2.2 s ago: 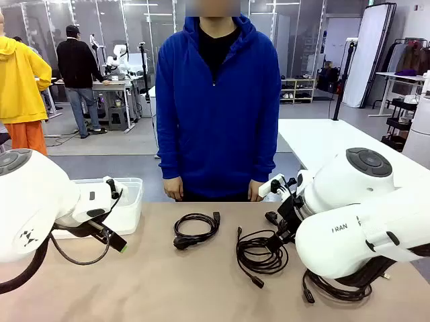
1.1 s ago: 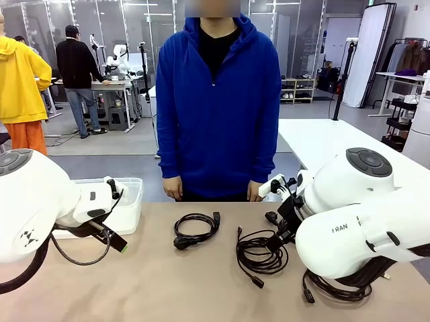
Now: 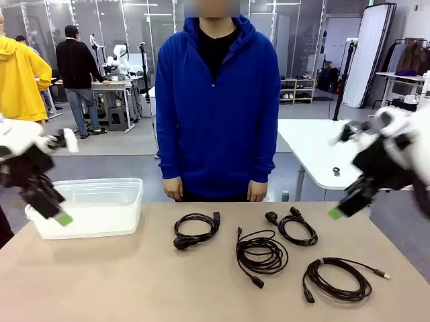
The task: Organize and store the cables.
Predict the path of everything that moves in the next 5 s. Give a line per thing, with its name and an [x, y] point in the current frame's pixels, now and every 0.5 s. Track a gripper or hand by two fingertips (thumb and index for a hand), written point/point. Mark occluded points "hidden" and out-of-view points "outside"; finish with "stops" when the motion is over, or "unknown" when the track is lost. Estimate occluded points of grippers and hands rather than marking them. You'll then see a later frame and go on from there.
black power cord, tightly coiled: [197, 230] [197, 230] [197, 230] [197, 230] [197, 230] [198, 227] [203, 205] [234, 187] [265, 168] [296, 149] [312, 136]
hand on the left: [181, 195]/[179, 200] [181, 195]/[178, 200] [185, 194]/[182, 200] [195, 194]/[193, 202] [210, 207]/[202, 215] [221, 222]/[210, 226] [220, 196]/[213, 201] [240, 180]/[235, 186] [260, 165]/[256, 170] [289, 152]/[286, 158] [324, 160]/[326, 164]
hand on the right: [249, 198]/[253, 201] [248, 197]/[252, 201] [249, 197]/[253, 200] [252, 195]/[256, 199] [258, 187]/[260, 191] [261, 181]/[262, 185] [261, 183]/[263, 187] [267, 167]/[273, 171] [274, 151]/[283, 155] [285, 135]/[295, 138] [300, 126]/[310, 129]
robot's left gripper: [73, 224]/[66, 204] outside outside outside stops
robot's right gripper: [344, 196]/[327, 216] outside outside outside outside outside outside outside outside outside [372, 200]/[370, 225]

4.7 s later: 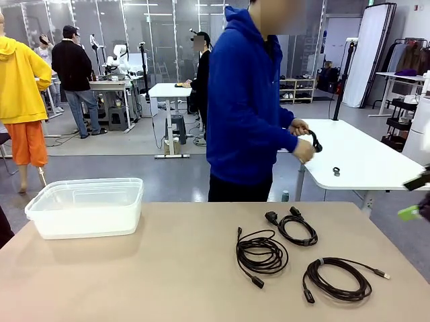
black power cord, tightly coiled: [309, 141] [314, 133] [312, 139] [305, 136] [303, 137] [258, 137] [214, 145] [205, 147] [208, 146] [210, 146] [216, 146]
black power cord with protruding plugs: [294, 227] [294, 227] [294, 227] [294, 227] [294, 227] [294, 227] [294, 227] [294, 227] [295, 228] [298, 228] [302, 221]
grey velcro cable tie: [336, 170] [336, 170] [318, 170] [322, 171] [310, 128] [258, 126] [207, 127] [196, 128] [202, 129] [207, 130] [215, 131]
hand on the left: [314, 150]/[311, 158] [331, 166]/[335, 169] [320, 166]/[318, 171] [324, 166]/[321, 172] [310, 126]/[308, 131] [257, 124]/[255, 129] [202, 123]/[202, 122] [192, 122]/[188, 123] [200, 121]/[200, 124] [206, 122]/[208, 126] [211, 122]/[205, 122]
hand on the right: [296, 129]/[306, 132] [303, 123]/[312, 127] [301, 129]/[314, 131] [295, 127]/[306, 129] [303, 121]/[310, 125] [257, 124]/[261, 131] [213, 132]/[218, 139] [203, 133]/[209, 140] [208, 132]/[213, 139] [212, 132]/[217, 138] [220, 130]/[224, 138]
robot's right gripper: [402, 190]/[398, 216] [356, 206]/[355, 232] [341, 215]/[344, 241] [343, 214]/[345, 239] [319, 221]/[322, 243] [313, 227]/[317, 248] [305, 233]/[311, 253] [303, 238]/[307, 254] [306, 244]/[307, 250] [305, 246]/[306, 248] [308, 238]/[308, 240]

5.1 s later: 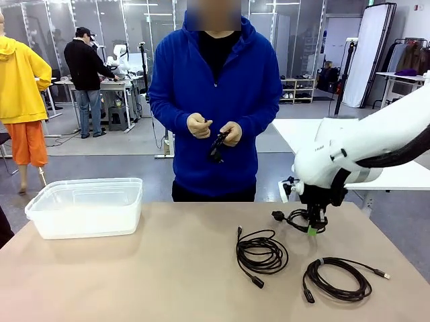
black power cord, tightly coiled: [218, 146] [217, 139] [218, 140] [220, 141] [221, 142] [221, 142] hidden hidden [221, 136] hidden [219, 134]
black power cord with protruding plugs: [302, 220] [310, 211] [302, 197] [291, 182] [271, 177] [239, 188] [213, 206] [204, 226] [205, 243] stops
grey velcro cable tie: [216, 131] [218, 127] [221, 127] [223, 129] [225, 130] hidden hidden hidden [224, 127] [223, 127] hidden
hand on the left: [212, 121]/[205, 121] [214, 124]/[212, 131] [217, 126]/[215, 133] [221, 128]/[218, 134] [223, 130]/[219, 135] [222, 130]/[219, 135] outside outside [221, 126]/[220, 131] [220, 126]/[216, 131] [218, 126]/[215, 132]
hand on the right: [221, 130]/[226, 138] [222, 122]/[223, 129] [224, 123]/[224, 129] [227, 128]/[226, 132] [228, 130]/[227, 134] outside outside outside [228, 127]/[227, 132] [226, 126]/[227, 131] outside
robot's right gripper: [309, 233]/[310, 236] [320, 217]/[320, 220] [316, 204]/[317, 207] [301, 186]/[301, 189] [277, 181]/[278, 184] [245, 194]/[245, 197] [215, 208]/[215, 212] [211, 240]/[211, 243] [210, 256]/[211, 262] [210, 248]/[212, 259] [212, 233]/[215, 254]

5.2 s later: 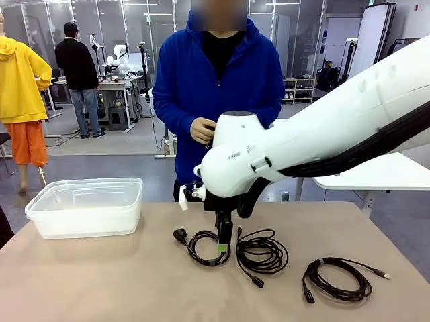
hand on the left: [218, 125]/[216, 134] [221, 125]/[217, 132] [222, 123]/[218, 130] [225, 121]/[219, 127] [225, 122]/[219, 127] [226, 122]/[220, 126] [226, 122]/[222, 128] [226, 123]/[224, 131] [224, 127]/[223, 134] [222, 132]/[220, 137] [222, 133]/[220, 139]
robot's left gripper: outside outside outside [23, 215]/[28, 188] [81, 246]/[90, 214] [127, 253]/[135, 222] [136, 249]/[142, 220] [140, 249]/[144, 220] [177, 249]/[176, 222] [210, 259]/[206, 234] [217, 270]/[212, 245]
robot's right gripper: [218, 227]/[220, 249] [255, 210]/[256, 232] [310, 209]/[313, 235] [369, 201]/[375, 226] outside outside outside stops

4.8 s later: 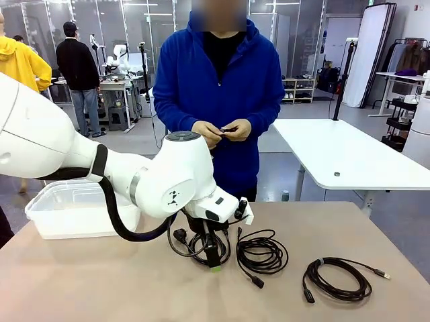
black power cord, tightly coiled: [222, 139] [223, 141] [225, 142] [229, 144] [235, 146] [248, 157] [266, 174] [294, 197] [305, 220] [304, 223] [304, 223]
black power cord with protruding plugs: [205, 245] [205, 245] [205, 245] [205, 245] [205, 245] [205, 245] [205, 245] [206, 244] [203, 238] [199, 220] [197, 218]
grey velcro cable tie: [222, 131] [223, 135] [224, 138] [228, 139] [234, 142] [250, 156] [268, 176] [300, 202] [318, 231] [317, 234] [314, 235]
hand on the left: [222, 133]/[220, 139] [221, 134]/[219, 140] [221, 136]/[219, 142] [226, 140]/[224, 145] [232, 140]/[236, 148] [246, 151]/[247, 161] [249, 170]/[249, 183] [231, 190]/[227, 195] outside outside outside
hand on the right: [223, 128]/[224, 134] [224, 133]/[225, 138] [226, 136]/[226, 141] [230, 137]/[229, 142] [237, 138]/[236, 144] [258, 151]/[256, 161] [280, 170]/[283, 177] [312, 192]/[316, 198] [324, 218]/[331, 223] [321, 220]/[331, 226] [310, 215]/[322, 222]
robot's left gripper: [216, 269]/[211, 244] [214, 268]/[209, 244] [218, 269]/[212, 248] [218, 272]/[213, 250] [218, 272]/[213, 250] [216, 276]/[213, 260] [217, 269]/[215, 259] [216, 265]/[215, 262] [213, 255]/[212, 253] [202, 229]/[202, 227] [198, 231]/[198, 228]

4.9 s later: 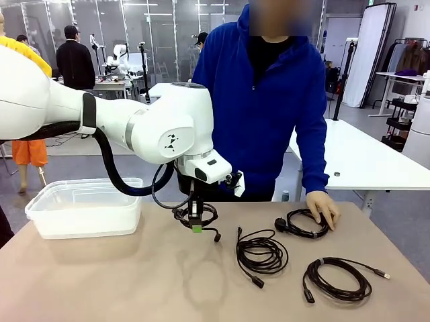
black power cord with protruding plugs: [198, 219] [196, 216] [169, 172] [118, 154] [79, 158] [78, 174] [77, 187] [80, 202] [83, 213] stops
long loosely coiled black cable: [261, 255] [261, 255] [261, 255] [261, 255] [261, 255] [247, 239] [222, 214] [201, 191] [188, 170] [202, 158] [223, 155]
hand on the left: outside outside [197, 203]/[191, 208] [203, 203]/[198, 209] [254, 205]/[248, 210] [248, 214]/[241, 218] [238, 208]/[230, 212] [212, 184]/[206, 188] [190, 158]/[186, 164] [193, 139]/[195, 149] [215, 131]/[217, 146]
hand on the right: [318, 221]/[333, 228] [278, 193]/[282, 198] [266, 174]/[267, 178] [270, 177]/[270, 181] [281, 186]/[280, 190] [288, 189]/[289, 192] [289, 194]/[290, 197] [251, 189]/[254, 197] [206, 173]/[209, 181] [200, 150]/[204, 158] [217, 141]/[223, 149]
robot's left gripper: [198, 231]/[198, 228] [197, 230]/[198, 227] [166, 183]/[167, 180] [112, 166]/[112, 163] [75, 168]/[75, 166] [72, 182]/[72, 180] [79, 191]/[78, 190] [83, 206]/[82, 205] [86, 210]/[81, 203] [84, 207]/[76, 196] [78, 204]/[69, 193]

